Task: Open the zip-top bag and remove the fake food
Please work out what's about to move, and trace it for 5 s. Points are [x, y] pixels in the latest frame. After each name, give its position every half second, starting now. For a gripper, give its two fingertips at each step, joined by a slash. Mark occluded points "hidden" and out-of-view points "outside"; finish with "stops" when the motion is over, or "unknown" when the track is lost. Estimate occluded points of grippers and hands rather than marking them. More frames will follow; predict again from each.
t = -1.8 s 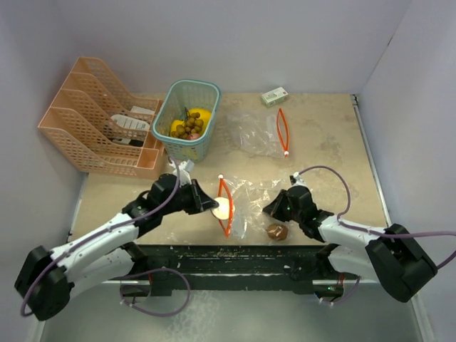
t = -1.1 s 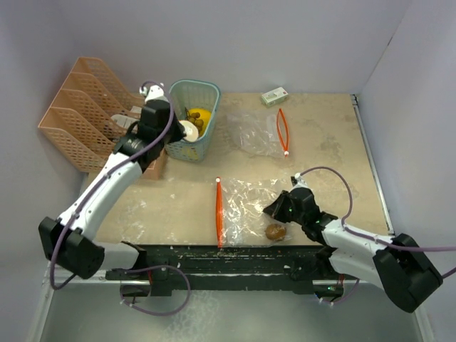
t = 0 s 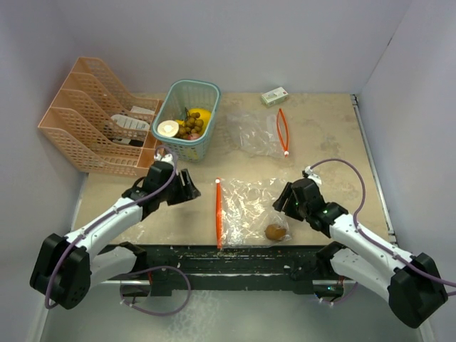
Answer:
clear zip-top bag with orange zipper: [251, 212] [251, 211] [251, 207] [259, 195] [262, 202] [264, 202] [264, 203] [264, 203] [264, 203] [262, 203] [253, 202]
brown fake kiwi: [275, 232] [275, 231] [277, 222] [283, 211] [281, 218] [283, 219] [283, 220] [282, 220] [283, 221] [280, 221] [269, 223]
robot's left gripper: [187, 196]/[200, 193] [200, 218]/[208, 215] [214, 217]/[219, 216] [224, 214]/[227, 213] [233, 215]/[237, 214] [236, 213]/[236, 213] [229, 214]/[232, 214] [226, 207]/[232, 206] [235, 209]/[238, 209] [239, 208]/[239, 208] [223, 207]/[223, 207]
robot's right gripper: [274, 204]/[286, 209] [277, 204]/[277, 204] [275, 193]/[275, 193] [283, 181]/[283, 181] [277, 190]/[277, 190] [277, 194]/[277, 194] stops

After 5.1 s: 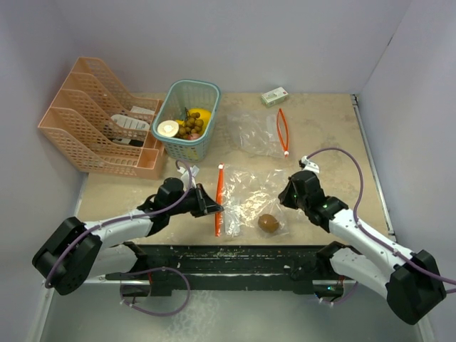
clear zip-top bag with orange zipper: [252, 202] [250, 201] [248, 199] [247, 199] [247, 199] [247, 199] [255, 205] [262, 210] [264, 209] [264, 210] [262, 212]
brown fake kiwi: [268, 223] [266, 222] [264, 222] [261, 222] [261, 222] [261, 222] [271, 220] [280, 220] [283, 221] stops
robot's left gripper: [223, 208]/[223, 208] [221, 211]/[221, 211] [213, 200]/[213, 200] [206, 202]/[209, 201] [208, 192]/[208, 192] [227, 194]/[227, 194] [243, 210]/[243, 210] [248, 217]/[250, 217] [251, 219]/[253, 218] [248, 218]/[250, 217] [246, 218]/[246, 218]
robot's right gripper: [280, 195]/[280, 195] [269, 201]/[278, 203] [275, 205]/[275, 205] [274, 205]/[274, 205] [274, 204]/[274, 204] [274, 205]/[274, 205] [273, 202]/[273, 202] [275, 199]/[275, 199] [278, 196]/[289, 200] [257, 204]/[269, 204] [240, 216]/[251, 214]

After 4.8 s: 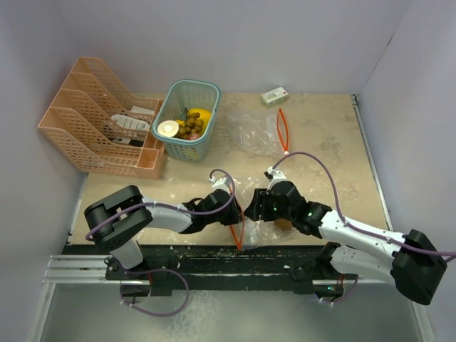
clear zip-top bag with orange zipper: [262, 212] [262, 212] [262, 212] [263, 211] [265, 210] [267, 209] [270, 207] [272, 202] [273, 198] [272, 204] [274, 212]
brown fake kiwi: [284, 222] [283, 222] hidden hidden hidden hidden [290, 221] [290, 213] [285, 206] [278, 218] [281, 226]
robot's left gripper: [246, 217]/[247, 217] [246, 217]/[247, 217] [244, 217]/[245, 217] [245, 218]/[247, 218] [255, 219]/[256, 219] [260, 217]/[265, 216] [263, 216]/[267, 215] [261, 218]/[265, 217] [265, 218]/[271, 216] [267, 220]/[273, 217] [272, 226]/[279, 225]
robot's right gripper: [244, 212]/[255, 211] [239, 216]/[250, 213] [245, 216]/[246, 216] [251, 214]/[251, 214] [248, 207]/[248, 207] [244, 209]/[247, 209] [281, 188]/[302, 197] [292, 195]/[293, 195] [288, 177]/[288, 177] [287, 189]/[287, 189] [284, 199]/[284, 199]

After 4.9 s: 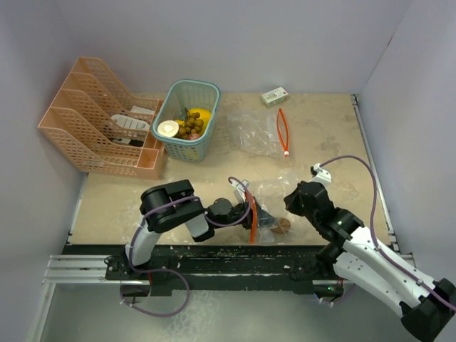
clear zip-top bag with orange zipper: [274, 211] [275, 214] [275, 219] [271, 221] [264, 216] [264, 214] [263, 214] [260, 216] [259, 220] stops
brown fake kiwi: [280, 226] [284, 229] [285, 233] [278, 236] [266, 233] [263, 228] [261, 227] [253, 230] [248, 236] [251, 245] [242, 237]
robot's left gripper: [271, 223]/[278, 222] [277, 227]/[278, 227] [255, 214]/[255, 214] [252, 213]/[254, 213] [257, 223]/[263, 223] [255, 218]/[260, 217] [254, 216]/[260, 215] [250, 213]/[257, 212] [246, 226]/[254, 228] [252, 240]/[257, 244] [244, 237]/[250, 240]
robot's right gripper: [285, 198]/[285, 198] [282, 203]/[282, 203] [274, 203]/[289, 209] [271, 216]/[273, 217] [257, 199]/[261, 200] [272, 195]/[281, 198] [274, 213]/[274, 213] [264, 225]/[264, 225] [262, 227]/[262, 228] [260, 225]/[262, 225] [264, 220]/[264, 220]

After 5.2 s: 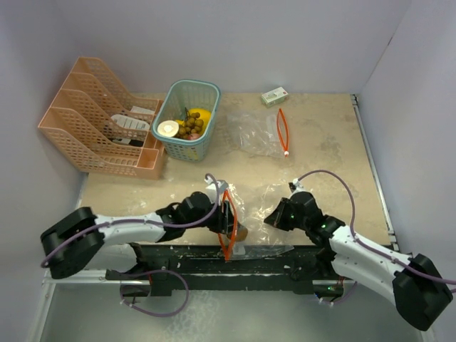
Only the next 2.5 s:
brown fake kiwi: [237, 232] [212, 198] [193, 122] [188, 127] stops
robot's left gripper: [235, 225]/[241, 227] [207, 196]/[215, 197] [187, 118]/[196, 115] [165, 108]/[188, 101] [156, 144]/[179, 137] [152, 176]/[174, 169]
robot's right gripper: [264, 220]/[264, 220] [265, 220]/[265, 220] [265, 219]/[265, 219] [266, 219]/[266, 219] [264, 203]/[276, 205] [267, 188]/[283, 191]

